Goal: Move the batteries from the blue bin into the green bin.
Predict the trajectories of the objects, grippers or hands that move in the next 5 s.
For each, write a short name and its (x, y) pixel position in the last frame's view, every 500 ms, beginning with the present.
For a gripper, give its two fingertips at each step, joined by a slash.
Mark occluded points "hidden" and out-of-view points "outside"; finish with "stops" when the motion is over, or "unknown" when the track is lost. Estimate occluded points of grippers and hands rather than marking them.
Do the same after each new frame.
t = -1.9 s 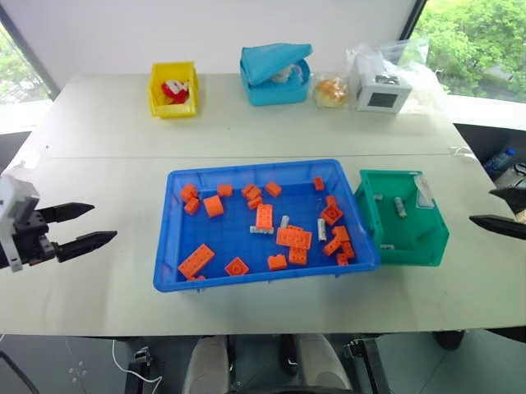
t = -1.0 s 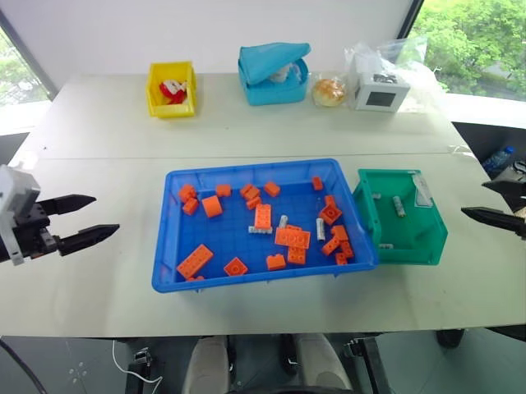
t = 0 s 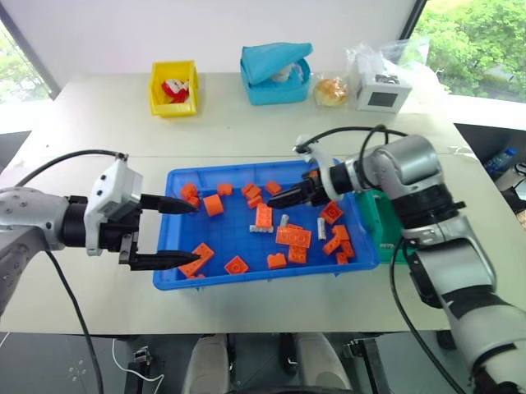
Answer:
gray battery: (261, 230) (261, 230) hidden (248, 212) (245, 212) (246, 212) (248, 216) (254, 211) (346, 203) (389, 220) (394, 237)
gray battery: (283, 226) (279, 228) (277, 231) (276, 231) (274, 232) (274, 232) (275, 231) (276, 231) (277, 231) (276, 231) (280, 231)
orange toy brick: (264, 217) (262, 216) (243, 209) (199, 218) (181, 225) (180, 226) (181, 226) (182, 226) (183, 226) (182, 226) (187, 224)
square orange toy brick: (213, 206) (211, 206) (210, 206) hidden (197, 209) (200, 209) (201, 209) (202, 208) (203, 208) (202, 208) (206, 207)
left gripper: (197, 209)/(201, 257) (200, 202)/(204, 251) (197, 196)/(203, 244) (200, 194)/(206, 241) (202, 196)/(207, 243) (186, 196)/(195, 239) (182, 193)/(192, 236) (185, 186)/(196, 230) (210, 187)/(219, 228) (224, 189)/(231, 230) (212, 193)/(220, 235)
right gripper: (270, 198)/(266, 204) (254, 209)/(251, 215) (243, 206)/(240, 212) (198, 208)/(194, 213) (232, 191)/(239, 223) (240, 198)/(252, 231) (243, 210)/(244, 224) (248, 207)/(247, 216) (347, 198)/(342, 207) (349, 169)/(342, 193) (280, 199)/(278, 235)

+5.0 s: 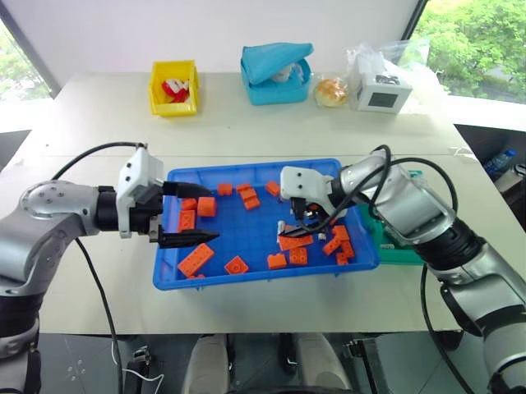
gray battery: (280, 231) (279, 231) (256, 221) (250, 218) (250, 218) (250, 218) (250, 218) (303, 171) (365, 208) hidden hidden
long orange toy brick: (295, 238) (293, 238) (293, 235) (233, 202) (206, 219) (196, 226) (197, 226) stops
left gripper: (212, 193)/(220, 235) (209, 190)/(219, 232) (210, 186)/(219, 228) (208, 185)/(218, 224) (201, 188)/(211, 228) (204, 187)/(212, 228) (206, 186)/(214, 227) (210, 185)/(218, 226) (222, 181)/(228, 220) (225, 187)/(231, 227) (219, 194)/(226, 236)
right gripper: (280, 199)/(278, 235) (292, 221)/(298, 245) (293, 226)/(297, 241) (238, 195)/(237, 210) (250, 193)/(238, 217) (258, 196)/(244, 222) (251, 209)/(242, 221) (306, 167)/(298, 176) (383, 179)/(364, 191) (351, 190)/(350, 221) (312, 199)/(317, 234)

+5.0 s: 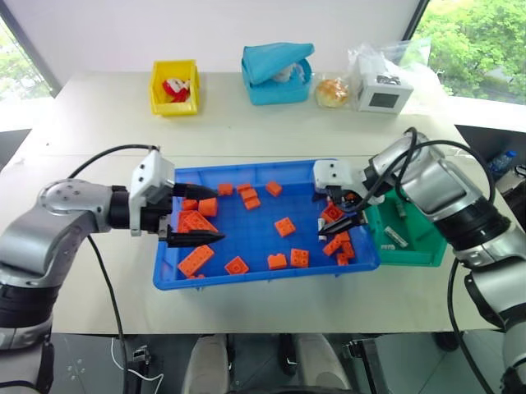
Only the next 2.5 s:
gray battery: (321, 229) (321, 229) (350, 212) (379, 195) (407, 203) (404, 232)
left gripper: (219, 194)/(226, 236) (218, 193)/(226, 236) (214, 192)/(222, 233) (210, 191)/(218, 230) (204, 188)/(213, 225) (196, 183)/(204, 219)
right gripper: (312, 199)/(317, 234) (313, 215)/(319, 250) (346, 199)/(344, 229) (378, 183)/(369, 208) (415, 184)/(400, 207) (427, 182)/(414, 217)

